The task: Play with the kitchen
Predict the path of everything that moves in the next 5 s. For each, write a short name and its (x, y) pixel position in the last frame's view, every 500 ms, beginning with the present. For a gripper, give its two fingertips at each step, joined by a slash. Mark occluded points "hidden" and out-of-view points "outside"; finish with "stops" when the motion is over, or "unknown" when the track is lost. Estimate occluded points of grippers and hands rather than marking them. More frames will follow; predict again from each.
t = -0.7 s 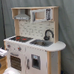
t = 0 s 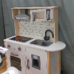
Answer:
gripper: (3, 46)/(8, 48) (3, 47)/(8, 48) (4, 45)/(8, 46) (6, 46)/(11, 46) (7, 45)/(11, 46) (8, 45)/(10, 46) (8, 46)/(8, 46) stops

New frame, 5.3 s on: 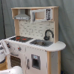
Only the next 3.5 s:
gripper: (9, 46)/(9, 46) (9, 46)/(9, 46) (9, 46)/(9, 46) (8, 44)/(9, 47) (5, 43)/(7, 49) (3, 44)/(6, 49) outside/(2, 50) outside/(0, 51)

